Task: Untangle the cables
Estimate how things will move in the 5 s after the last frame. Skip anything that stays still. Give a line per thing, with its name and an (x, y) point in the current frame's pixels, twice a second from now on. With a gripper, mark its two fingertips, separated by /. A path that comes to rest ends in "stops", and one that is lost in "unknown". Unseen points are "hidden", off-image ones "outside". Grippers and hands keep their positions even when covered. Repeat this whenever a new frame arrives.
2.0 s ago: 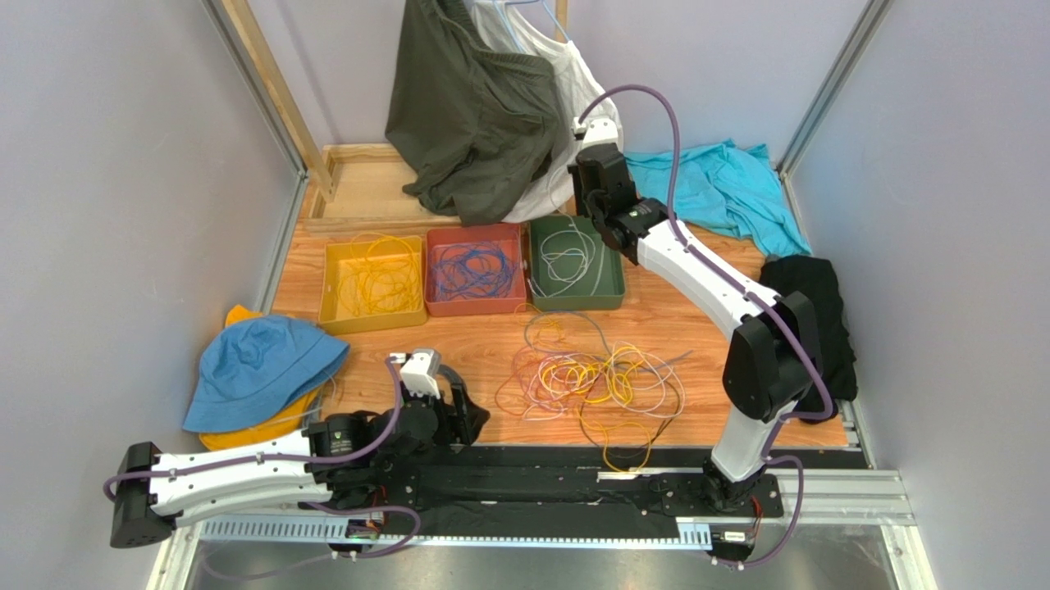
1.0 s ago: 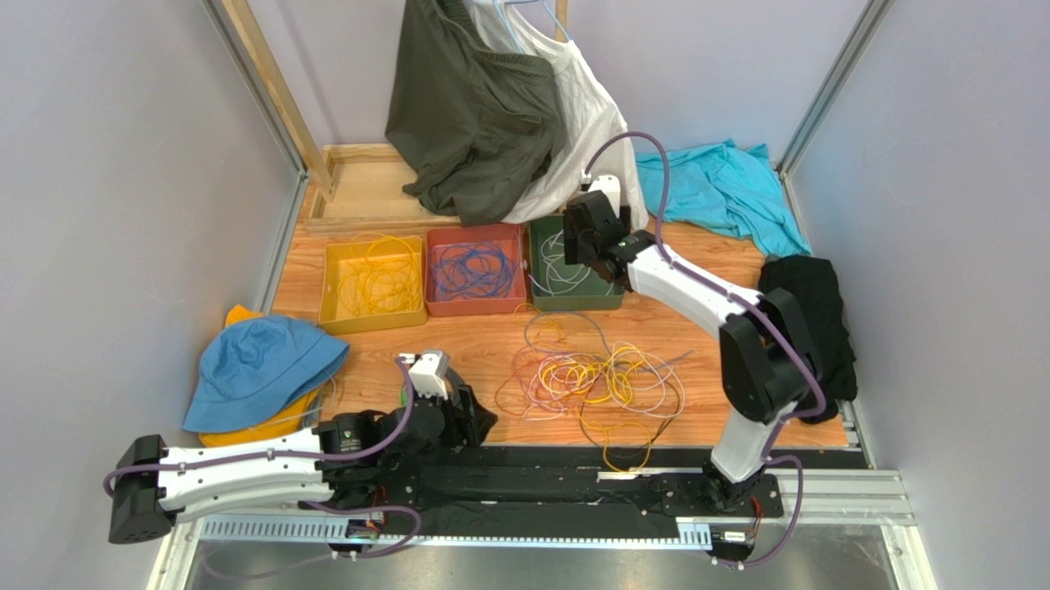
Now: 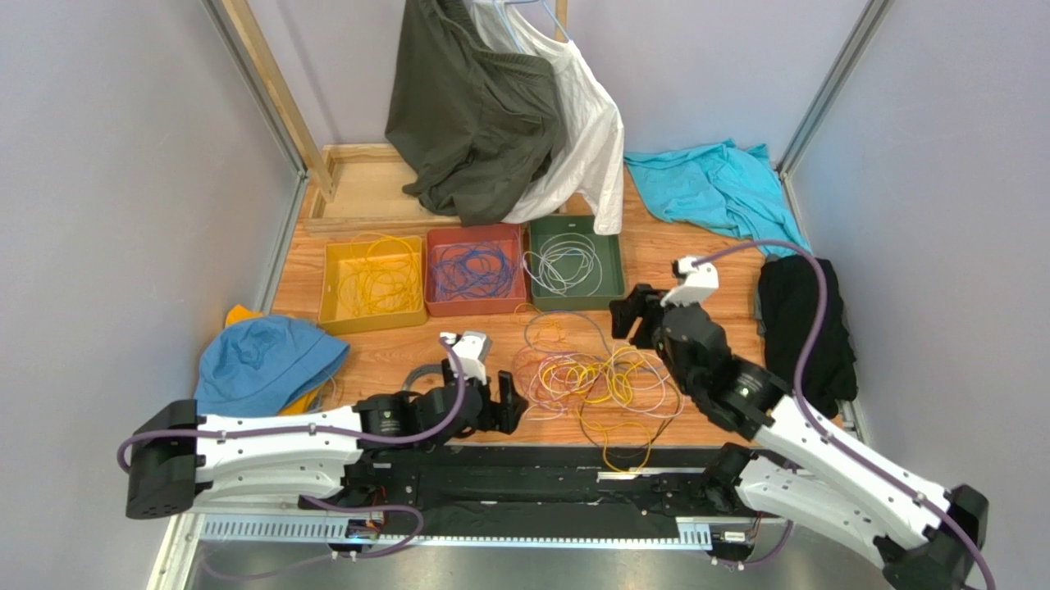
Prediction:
white cable: (582, 379) (582, 379) (582, 379) (582, 379) (582, 379) (582, 379) (582, 379) (569, 377) (537, 333) (523, 283) (525, 255)
robot's left gripper: (491, 391)/(527, 401) (515, 372)/(553, 383) (500, 364)/(541, 374) (484, 357)/(526, 369) (497, 373)/(537, 389) (514, 395)/(548, 413) (524, 407)/(538, 414) (514, 367)/(514, 367) (470, 266)/(470, 266) (460, 168)/(460, 168) (482, 138)/(482, 138)
robot's right gripper: (613, 302)/(644, 304) (613, 344)/(638, 345) (600, 353)/(626, 351) (602, 352)/(627, 348) (607, 359)/(631, 354) (612, 362)/(636, 359) (614, 364)/(639, 360) (618, 364)/(642, 361) (610, 364)/(633, 360) (593, 349)/(614, 339) (527, 345)/(550, 327)

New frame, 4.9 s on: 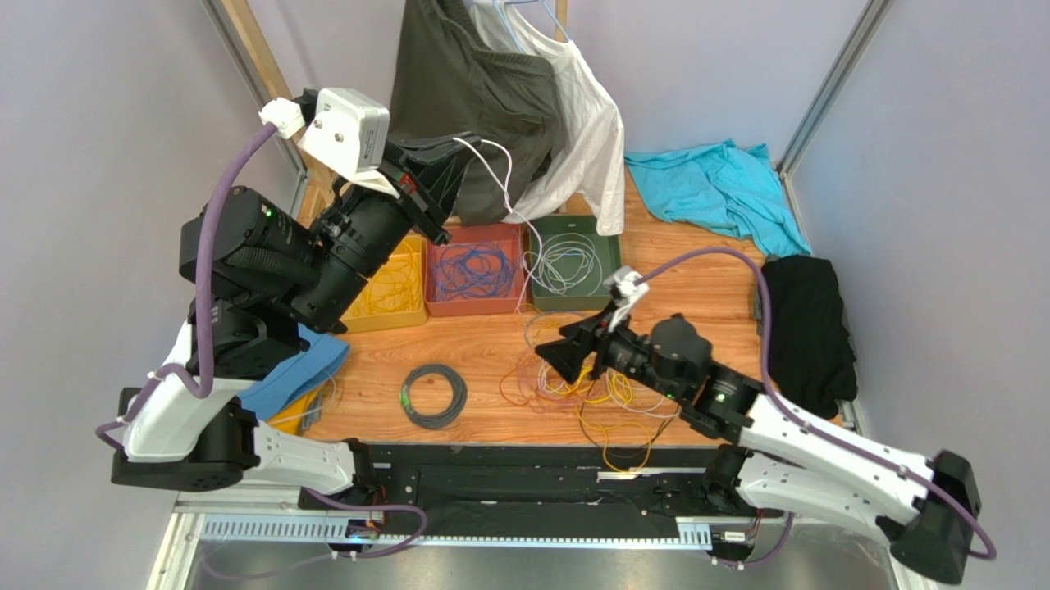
white cable: (525, 256) (525, 254) (540, 278) (573, 258) (550, 235) (563, 241) (560, 247) (563, 259) (566, 267) stops
robot's left gripper: (480, 137)/(480, 137) (476, 154)/(476, 154) (470, 253)/(489, 263) (474, 318)/(517, 335) (492, 389)/(525, 398) (486, 408)/(514, 413) (488, 411)/(515, 415) stops
robot's right gripper: (537, 346)/(559, 329) (516, 299)/(517, 298) (591, 171)/(591, 171) (591, 124)/(591, 124) (593, 115)/(593, 115) (575, 139)/(575, 139) (571, 148)/(571, 148) (597, 186)/(597, 186) (573, 220)/(605, 217) (580, 253)/(617, 251) (604, 262)/(643, 265)

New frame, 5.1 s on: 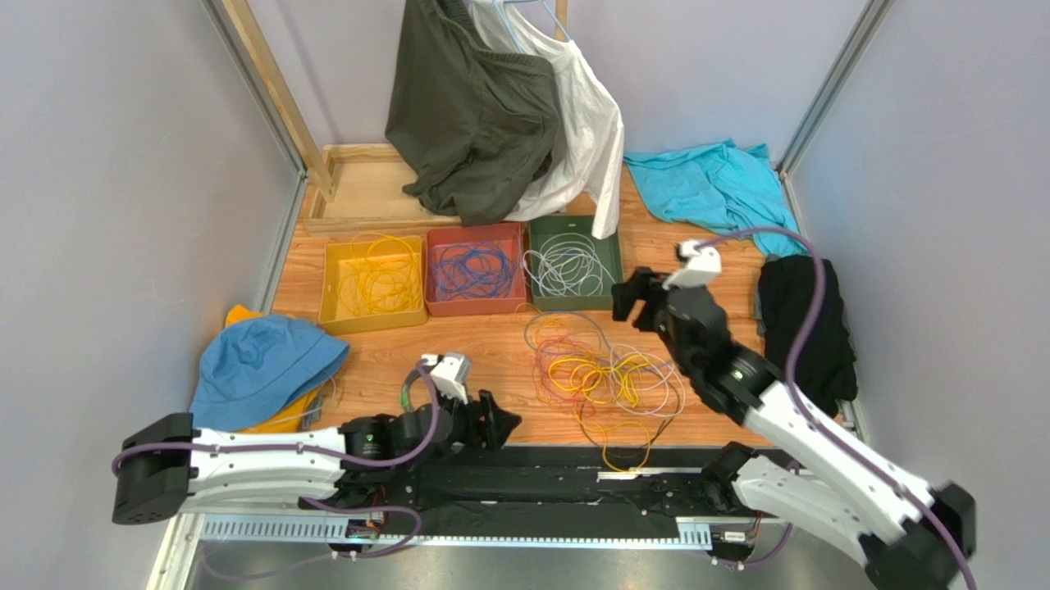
yellow cable: (600, 379) (600, 379) (600, 379) (600, 379) (600, 379) (600, 379) (600, 379) (594, 377) (596, 345) (572, 339) (562, 354)
robot's left gripper: (490, 406)/(520, 417) (518, 344)/(553, 351) (499, 305)/(537, 314) (506, 346)/(540, 355) (502, 357)/(535, 366) (498, 356)/(530, 366) (500, 362)/(532, 370) (494, 358)/(525, 367) (492, 337)/(521, 359) (538, 326)/(564, 370) (567, 311)/(592, 348)
robot's right gripper: (616, 285)/(652, 289) (629, 337)/(660, 338) (626, 360)/(655, 363) (630, 364)/(659, 370) (634, 344)/(636, 345) (623, 335)/(643, 338) (617, 380)/(639, 380) (615, 342)/(615, 342) (605, 257)/(605, 257) (554, 270)/(554, 270) (538, 292)/(538, 292)

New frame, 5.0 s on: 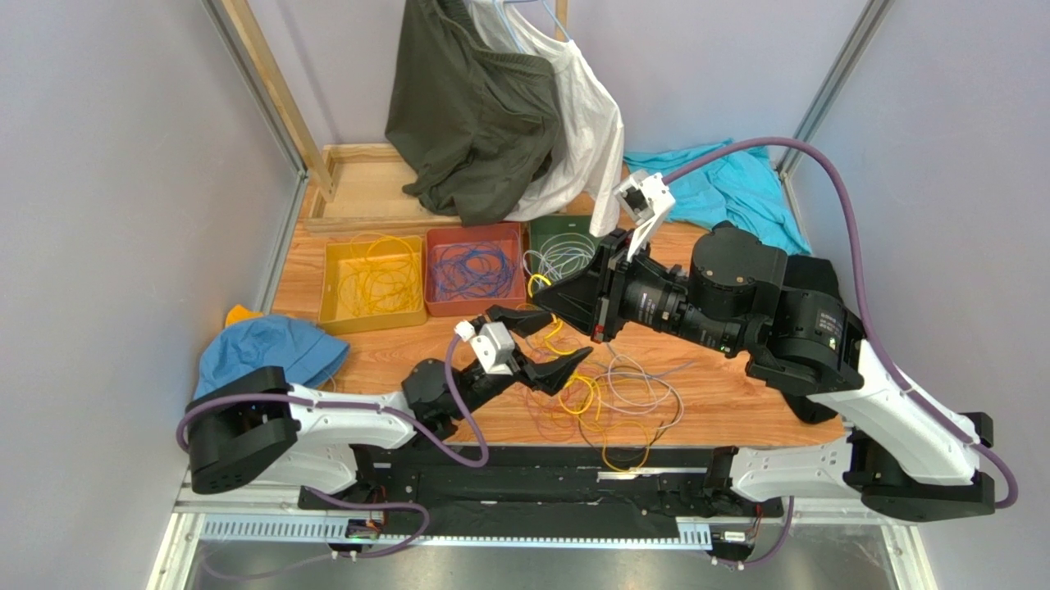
yellow cable: (564, 356) (506, 324) (495, 324) (496, 332) (504, 334) (496, 311) (406, 292) (443, 302) (323, 307) (367, 244) (345, 222)
pale pink cable: (630, 388) (597, 390) (592, 416) stops
robot's left gripper: (567, 311)/(592, 348) (523, 282)/(523, 282) (486, 254)/(486, 254) (512, 267)/(512, 267) (520, 274)/(520, 274) (426, 235)/(426, 235) (266, 189)/(266, 189) (372, 219)/(372, 219) (344, 170)/(344, 170) (324, 93)/(324, 93) (317, 89)/(317, 89)
robot's right gripper: (538, 292)/(538, 292) (590, 326)/(616, 311) (558, 343)/(581, 326) (526, 349)/(545, 329) (507, 358)/(522, 345) (596, 357)/(596, 357) (617, 388)/(617, 388) (583, 362)/(593, 359) (567, 369)/(584, 361) (589, 381)/(603, 372) (596, 380)/(610, 372)

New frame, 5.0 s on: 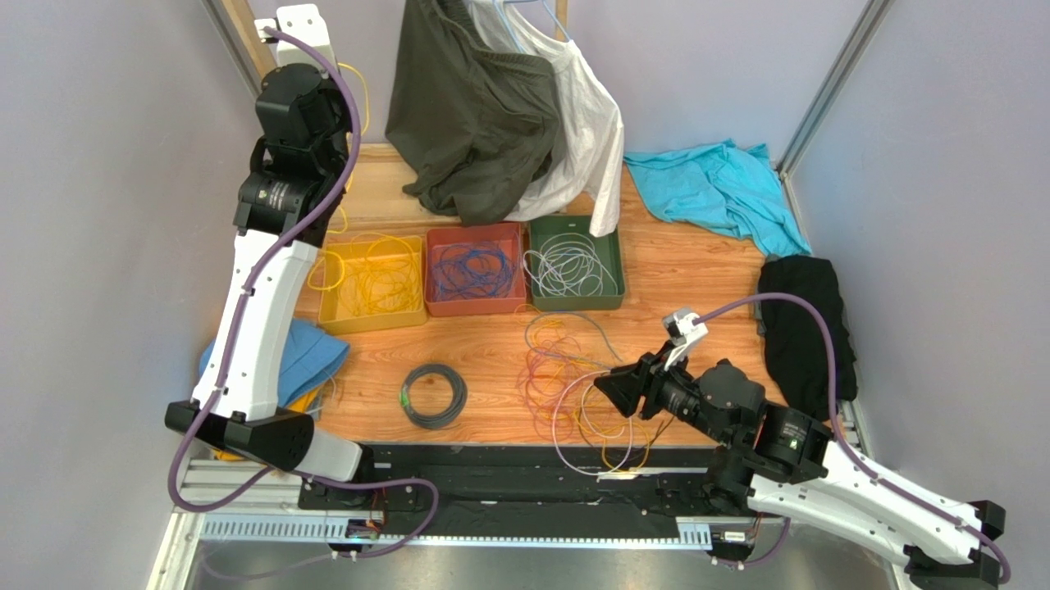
yellow cable: (343, 221) (387, 246) (381, 260) (381, 277) stops
robot's left gripper: (318, 89)/(318, 89) (352, 146)/(352, 146) (340, 163)/(340, 163) (329, 244)/(371, 232) (389, 224)/(433, 215) (493, 342)/(531, 350) (503, 368)/(540, 378) stops
robot's right gripper: (596, 380)/(610, 372) (595, 386)/(610, 379) (596, 387)/(611, 380) (596, 388)/(611, 382) (597, 384)/(612, 378) (612, 378)/(629, 377) (625, 385)/(647, 387) (607, 326)/(626, 330) (588, 325)/(604, 325) (607, 339)/(618, 340) (619, 346)/(619, 346)

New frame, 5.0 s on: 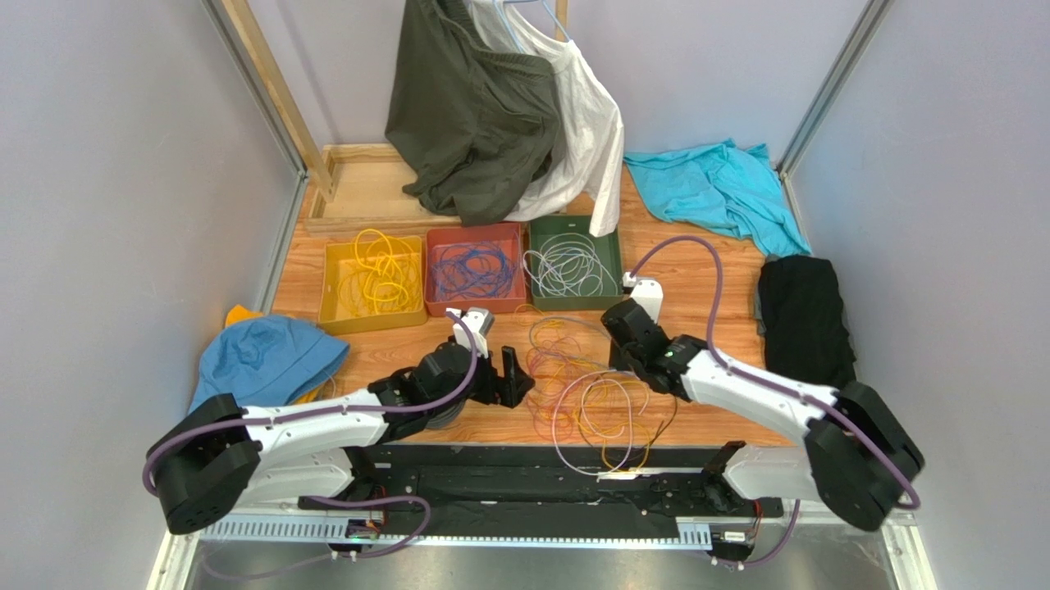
blue cable: (591, 343) (590, 347) (587, 344) (587, 344) (588, 344) (593, 335) (619, 304) (606, 312) (583, 303) (544, 279) (390, 282)
robot's left gripper: (497, 371)/(532, 380) (493, 351)/(529, 361) (495, 359)/(531, 369) (494, 368)/(529, 378) (496, 368)/(531, 378) (489, 356)/(525, 367) (505, 300)/(540, 322) (571, 317)/(598, 349) (601, 308)/(614, 323) (571, 244)/(571, 244) (411, 153)/(411, 153)
robot's right gripper: (618, 347)/(618, 347) (640, 294)/(645, 295) (605, 362)/(625, 361) (599, 366)/(615, 364) (609, 369)/(611, 368) (618, 321)/(618, 321) (656, 271)/(656, 271) (642, 289)/(642, 289) (643, 305)/(643, 305) (651, 334)/(666, 325) (621, 361)/(634, 355)

